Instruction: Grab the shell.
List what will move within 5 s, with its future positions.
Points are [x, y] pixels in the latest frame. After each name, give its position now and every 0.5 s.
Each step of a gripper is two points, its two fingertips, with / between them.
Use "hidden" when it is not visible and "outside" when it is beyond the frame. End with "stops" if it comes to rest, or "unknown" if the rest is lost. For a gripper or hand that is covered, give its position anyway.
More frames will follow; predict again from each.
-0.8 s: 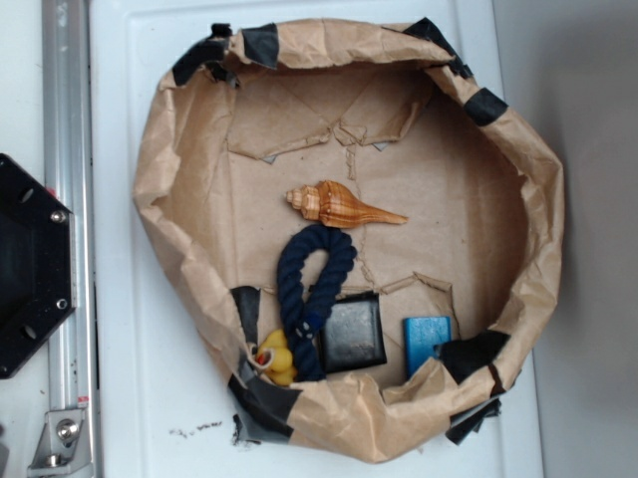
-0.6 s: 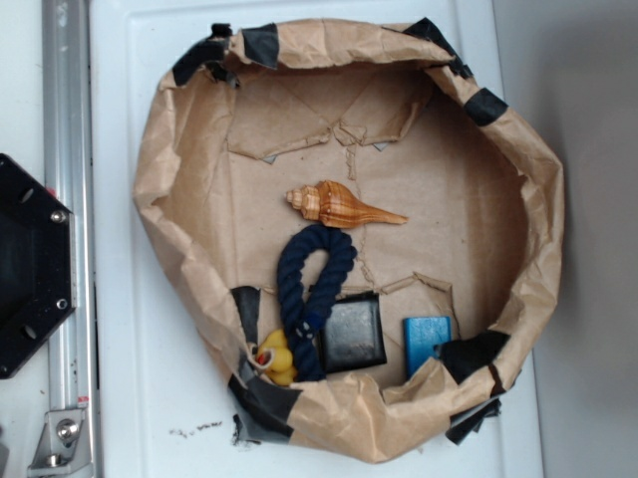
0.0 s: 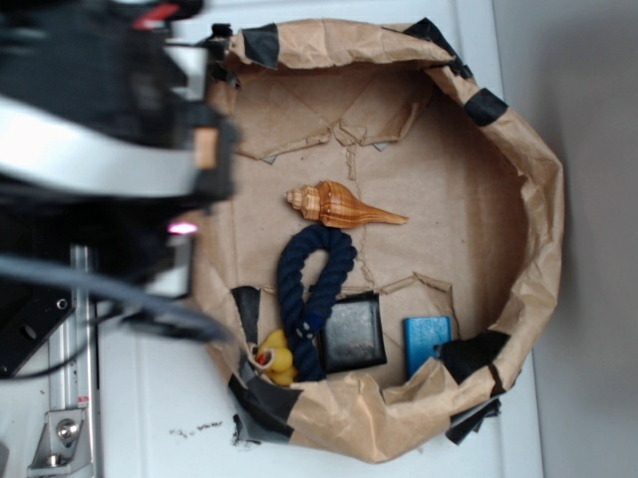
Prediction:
orange spiral seashell: [340, 206] [341, 207] [347, 208] [369, 214] [395, 197] [384, 181] [376, 172] [378, 169] [391, 154] [395, 149] [383, 155]
navy blue rope: [310, 294] [310, 294] [312, 295] [322, 290] [328, 277] [324, 277] [322, 278] [321, 280] [319, 280] [318, 279] [309, 281]
black leather wallet: [352, 333] [352, 332] [353, 332] [371, 335] [391, 330] stops
blue rectangular block: [428, 348] [427, 347] [426, 347] [433, 349] [445, 352] stops
robot's right gripper: [199, 122]/[188, 253] [338, 160]/[324, 256] [329, 166]/[310, 249] [375, 154]/[354, 234] [379, 139]/[363, 208] [361, 121]/[341, 214] [353, 81]/[336, 176] [357, 88]/[368, 173] [379, 98]/[396, 178] [381, 115]/[389, 193] [364, 138]/[374, 197]

